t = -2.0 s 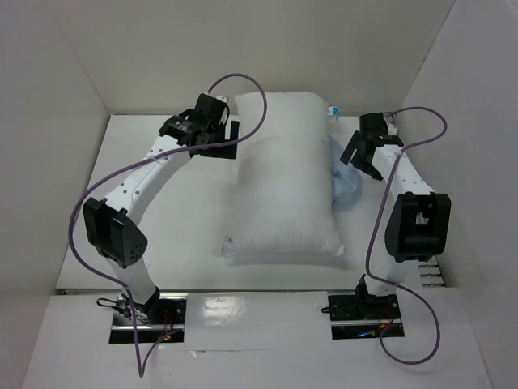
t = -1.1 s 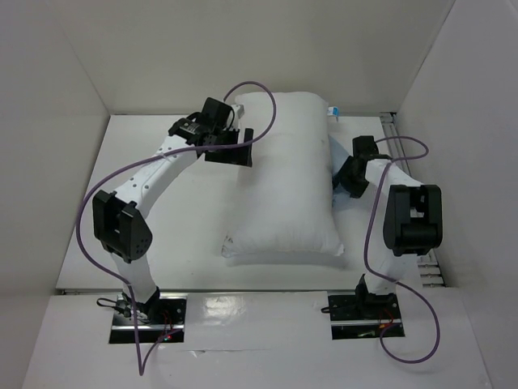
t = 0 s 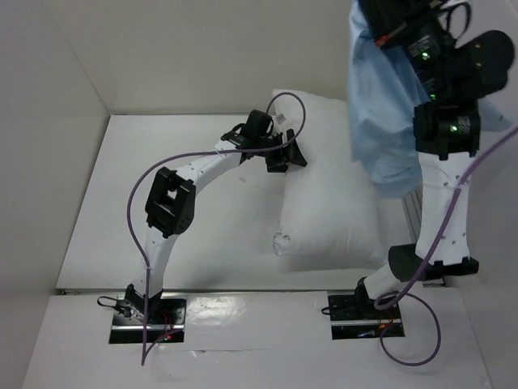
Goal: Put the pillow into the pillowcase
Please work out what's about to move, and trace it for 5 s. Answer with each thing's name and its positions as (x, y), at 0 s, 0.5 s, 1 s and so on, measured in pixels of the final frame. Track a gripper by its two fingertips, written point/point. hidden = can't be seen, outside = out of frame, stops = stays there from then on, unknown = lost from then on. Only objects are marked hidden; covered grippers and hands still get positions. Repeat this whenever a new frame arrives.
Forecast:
white pillow: (330, 178) (333, 183) (333, 183) (343, 180) (354, 177) (359, 175) stops
light blue pillowcase: (397, 101) (238, 157) (184, 177) (182, 180) (183, 181) (182, 182) (181, 182) (179, 174) (174, 153) (189, 149) (207, 164)
robot's left gripper: (290, 172)/(306, 165) (176, 149)/(190, 134) (148, 176)/(164, 159) (159, 202)/(175, 186) (155, 210)/(172, 194) (146, 240)/(162, 219) (149, 241)/(156, 232) (136, 186)/(136, 186) (119, 117)/(119, 117) (86, 87)/(86, 87) (107, 67)/(107, 67)
robot's right gripper: outside (204, 94)/(204, 94) (211, 138)/(225, 140) (277, 184)/(295, 183) (294, 167)/(315, 168) (211, 215)/(231, 206) (208, 210)/(219, 204) (234, 190)/(234, 190) (256, 120)/(256, 120) (314, 63)/(314, 63) (267, 41)/(267, 41)

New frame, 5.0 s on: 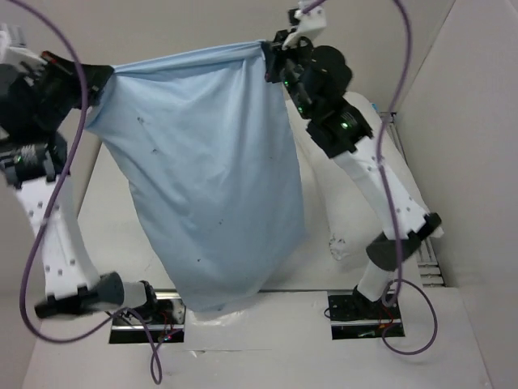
light blue pillowcase: (209, 169) (209, 196) (202, 197) (202, 196) (202, 196) (202, 196) (199, 181) (197, 166) stops
robot's left gripper: (107, 67)/(107, 67) (130, 113)/(130, 112) (146, 146)/(162, 135) (163, 219)/(180, 209) (169, 262)/(186, 250) (177, 261)/(189, 252) (186, 251)/(186, 251) (175, 186)/(175, 186) (161, 192)/(176, 182) (164, 212)/(182, 201) (181, 200)/(181, 200)
robot's right gripper: (266, 42)/(266, 42) (227, 95)/(240, 92) (248, 117)/(272, 115) (265, 222)/(290, 217) (272, 231)/(297, 226) (280, 236)/(292, 233) (281, 220)/(281, 220) (264, 151)/(264, 151) (259, 158)/(281, 155) (237, 202)/(260, 196) (224, 214)/(245, 212)

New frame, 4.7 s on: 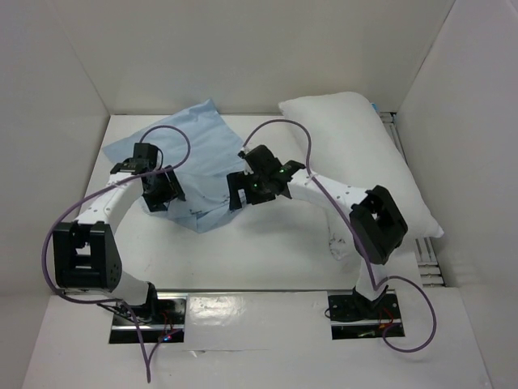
white pillow: (359, 175) (359, 175) (359, 175) (359, 175) (359, 175) (360, 175) (361, 174) (361, 175) (358, 174) (356, 174) (345, 192)
light blue pillowcase: (196, 168) (193, 168) (192, 166) (201, 178) (207, 186) (207, 186) (207, 186) (208, 185) (208, 184) (207, 185) (201, 181)
robot's left gripper: (167, 209)/(184, 199) (182, 192)/(182, 192) (182, 180)/(182, 180) (178, 204)/(184, 201) (192, 203)/(202, 201) (246, 228)/(262, 237) (255, 233)/(268, 241) (254, 228)/(254, 228) (247, 157)/(247, 157) (242, 156)/(242, 156) (238, 141)/(238, 141)
robot's right gripper: (231, 208)/(254, 202) (221, 215)/(238, 213) (227, 203)/(227, 203) (264, 214)/(264, 214) (268, 208)/(290, 206) (311, 173)/(334, 181) (329, 170)/(351, 181) (330, 170)/(352, 180) (323, 130)/(350, 137) (322, 142)/(322, 142) (329, 160)/(329, 160)

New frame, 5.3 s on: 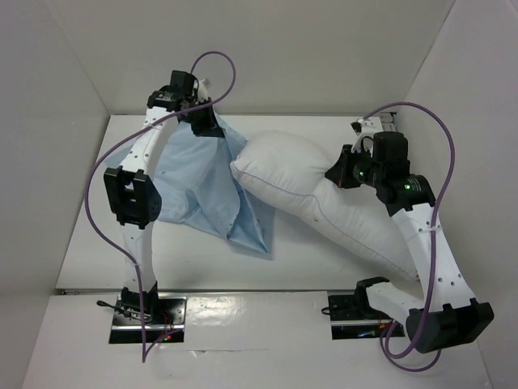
light blue pillowcase: (197, 178) (197, 178) (197, 178) (198, 178) (200, 177) (202, 175) (201, 174) (201, 173) (200, 173) (189, 173) (160, 182)
robot's left gripper: (223, 136)/(223, 136) (202, 143)/(217, 139) (162, 156)/(177, 151) (177, 143)/(194, 141) (191, 145)/(211, 145) (196, 143)/(196, 143) (161, 148)/(161, 148) (142, 159)/(160, 150) (151, 186)/(162, 179) (137, 176)/(137, 176) (115, 170)/(129, 157)
robot's right gripper: (327, 173)/(327, 173) (323, 186)/(323, 186) (322, 185)/(322, 185) (319, 180)/(319, 180) (319, 174)/(319, 174) (319, 171)/(319, 171) (321, 169)/(321, 169) (317, 170)/(317, 170) stops

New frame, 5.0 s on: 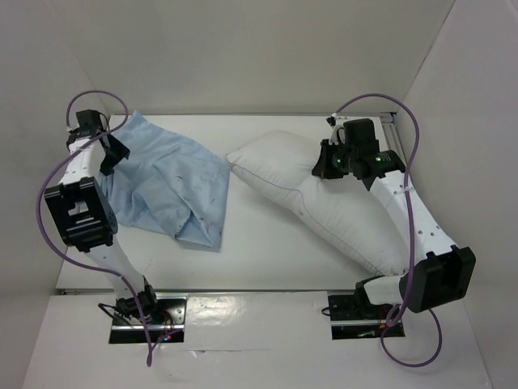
white pillow: (333, 195) (326, 209) stops
robot's left gripper: (114, 170)/(126, 158) (148, 161)/(168, 151) (139, 173)/(154, 164) (121, 181)/(135, 166) (123, 184)/(137, 169) (123, 185)/(136, 170) (124, 185)/(137, 170) (131, 188)/(144, 173) (154, 188)/(166, 175) (183, 193)/(198, 186) (181, 193)/(199, 187)
robot's right gripper: (313, 172)/(313, 172) (292, 168)/(313, 165) (217, 181)/(228, 173) (182, 191)/(190, 185) (175, 197)/(186, 187) (180, 201)/(189, 193) (184, 197)/(184, 196) (183, 190)/(183, 190) (190, 175)/(190, 175) stops

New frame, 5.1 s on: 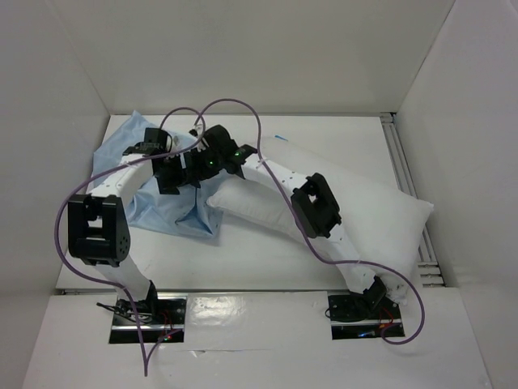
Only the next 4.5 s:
light blue pillowcase: (160, 178) (161, 179) (162, 179) (162, 178) (163, 178) (167, 177) (172, 174) (173, 177) stops
robot's left gripper: (180, 193)/(199, 186) (175, 198)/(191, 191) (176, 194)/(188, 187) (185, 195)/(200, 185) (185, 193)/(198, 186) (181, 183)/(181, 183) (156, 132)/(156, 132) (167, 140)/(167, 140) (168, 145)/(168, 145) (168, 148)/(168, 148)
robot's right gripper: (193, 177)/(196, 176) (198, 178)/(198, 178) (210, 174)/(210, 174) (212, 170)/(212, 170) (211, 170)/(211, 170) (214, 168)/(214, 168) (228, 158)/(236, 158) (235, 130)/(263, 128) (269, 174)/(269, 174) (275, 170)/(275, 170)

